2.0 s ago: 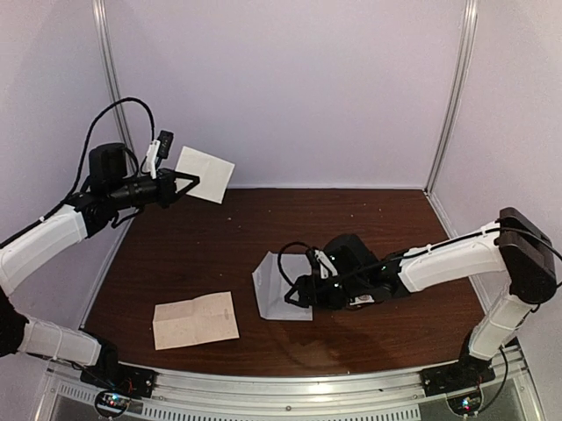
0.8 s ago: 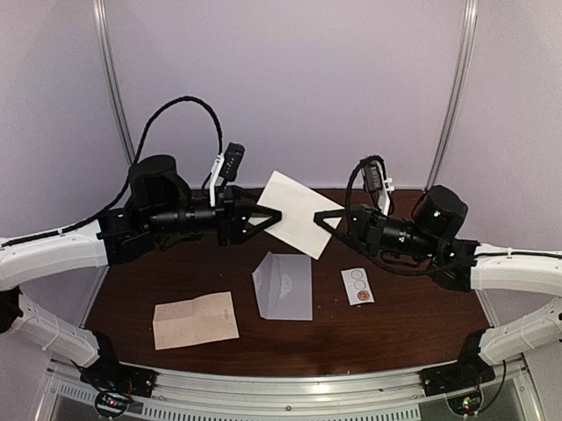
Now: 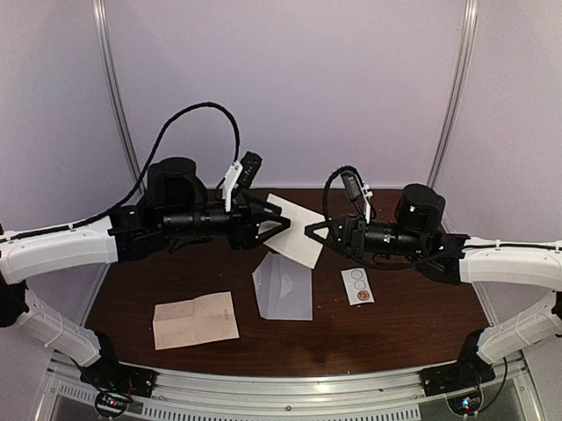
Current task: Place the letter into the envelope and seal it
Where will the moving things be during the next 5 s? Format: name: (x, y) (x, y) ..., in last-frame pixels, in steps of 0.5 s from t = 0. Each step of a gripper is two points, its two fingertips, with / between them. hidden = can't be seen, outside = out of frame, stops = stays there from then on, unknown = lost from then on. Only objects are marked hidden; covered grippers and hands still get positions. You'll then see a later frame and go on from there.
white folded letter: (294, 231) (299, 231) (299, 239) (299, 246) (298, 248) (295, 236) (295, 228) (295, 228) (295, 227) (294, 234) (294, 244)
robot's left gripper: (280, 211)/(289, 223) (288, 217)/(295, 230) (289, 220)/(298, 235) (293, 229)/(295, 234) (293, 235)/(294, 235) (285, 220)/(285, 220) (286, 212)/(286, 212) (286, 214)/(289, 221) (287, 229)/(287, 230) (287, 238)/(287, 238) (285, 239)/(288, 246)
robot's right gripper: (306, 230)/(306, 230) (305, 230)/(305, 230) (298, 240)/(298, 240) (297, 242)/(297, 242) (296, 243)/(296, 243) (311, 231)/(320, 223) (300, 249)/(305, 237) (300, 239)/(300, 239) (300, 237)/(300, 236) (304, 219)/(305, 215) (300, 212)/(300, 212)

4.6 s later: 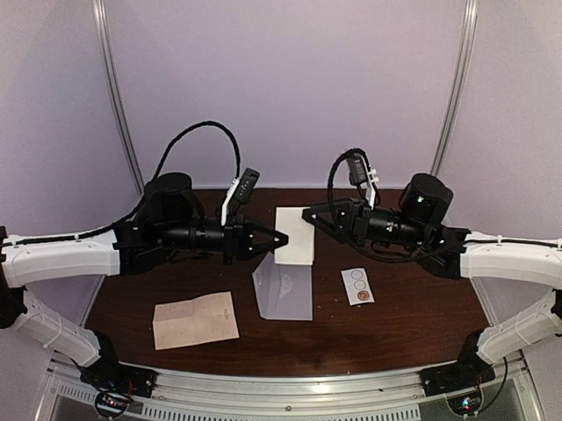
white folded letter: (294, 236) (294, 247) (294, 257) (289, 255) (282, 247) (281, 239) (280, 247) (281, 260) (275, 244) (263, 206) (258, 186)
robot's left gripper: (287, 239)/(287, 239) (283, 236)/(288, 246) (284, 220)/(287, 224) (287, 234)/(287, 235) (273, 228)/(273, 228) (268, 221)/(268, 221) (255, 221)/(268, 227) (273, 237)/(282, 251) (275, 254)/(275, 255) (247, 203)/(247, 203) (245, 185)/(245, 185)
robot's right gripper: (303, 213)/(304, 210) (300, 213)/(300, 213) (296, 233)/(296, 233) (293, 232)/(293, 232) (293, 235)/(299, 228) (294, 242)/(295, 241) (289, 246)/(289, 246) (292, 265)/(292, 265) (294, 261)/(301, 252) (307, 235)/(316, 232) (287, 209)/(288, 210)

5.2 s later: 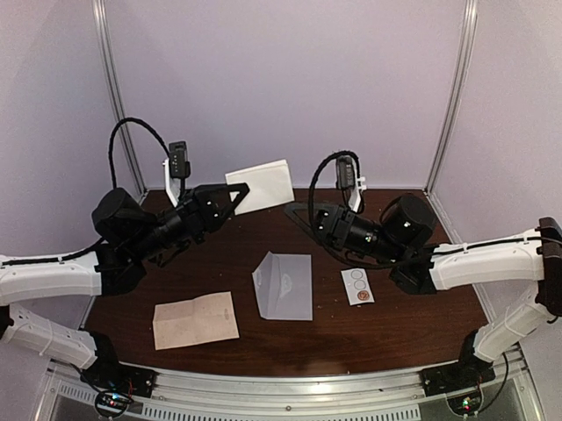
white folded letter: (260, 187) (262, 191) (283, 187) (284, 231) (282, 253) (275, 256) (264, 261) (261, 268) (263, 272) stops
robot's left gripper: (246, 186)/(246, 186) (249, 190)/(249, 190) (245, 199)/(251, 208) (248, 203)/(265, 220) (273, 245)/(276, 252) (273, 258)/(273, 258) (259, 257)/(259, 257) (257, 266)/(257, 266) (258, 269)/(259, 269) stops
robot's right gripper: (286, 206)/(286, 205) (287, 201)/(286, 200) (303, 199)/(303, 199) (306, 231)/(306, 231) (303, 253)/(303, 253) (312, 243)/(318, 237) (319, 254)/(336, 255) (310, 275)/(323, 279) (304, 280)/(317, 284) (299, 281)/(312, 285) (294, 283)/(307, 286)

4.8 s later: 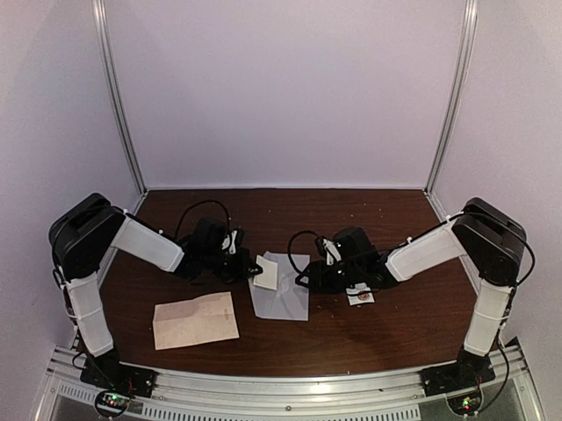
robot's left gripper: (261, 271)/(261, 270) (262, 272)/(262, 272) (268, 272)/(268, 272) (272, 270)/(276, 269) (263, 268)/(275, 267) (266, 267)/(274, 267) (272, 270)/(274, 270) (274, 271)/(274, 271) (268, 271)/(276, 269) (263, 264)/(273, 261) (268, 270)/(279, 267)

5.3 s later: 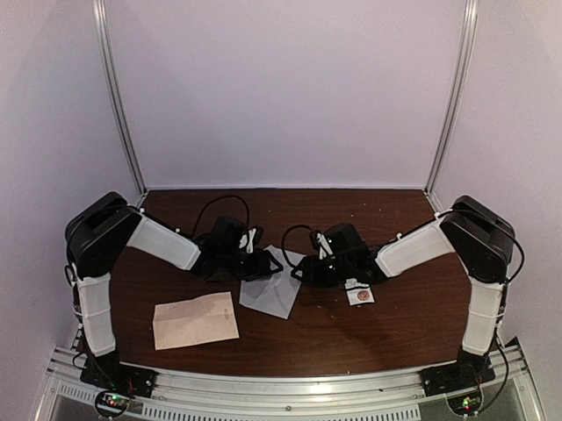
tan creased paper: (195, 321) (195, 321) (195, 321) (195, 321) (196, 322) (199, 326) (225, 333) stops
robot's left gripper: (271, 272)/(282, 269) (275, 272)/(286, 269) (258, 238)/(271, 236) (208, 299)/(223, 297) (198, 310)/(214, 306) (206, 319)/(221, 317) (247, 324)/(262, 323) (224, 284)/(243, 283) (200, 292)/(219, 292) stops
robot's right gripper: (292, 274)/(304, 277) (292, 274)/(304, 277) (298, 262)/(314, 265) (306, 269)/(322, 271) (303, 278)/(318, 280) (301, 280)/(316, 282) (300, 288)/(314, 291) (301, 300)/(314, 303) (291, 313)/(304, 315) (267, 329)/(278, 331) (254, 336)/(265, 338)

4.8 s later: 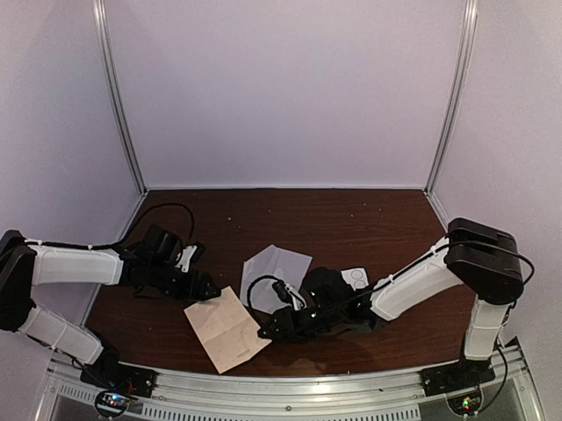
tan creased paper: (227, 330) (224, 328) (238, 293) (262, 249) (268, 250) (270, 251) (271, 254) (271, 256) (272, 256) (272, 255) (268, 260)
robot's left gripper: (201, 292)/(220, 293) (194, 279)/(214, 280) (158, 199)/(185, 197) (181, 191)/(202, 191) (234, 212)/(235, 224) (251, 231)/(248, 244) (261, 243)/(257, 251) (262, 250)/(262, 250) stops
robot's right gripper: (258, 335)/(269, 337) (254, 337)/(255, 337) (263, 283)/(263, 283) (290, 263)/(290, 263) (302, 243)/(302, 243) (299, 241)/(299, 241) (296, 243)/(296, 243) (296, 243)/(296, 243) (304, 232)/(311, 226) (295, 234)/(304, 229) (275, 262)/(280, 258)

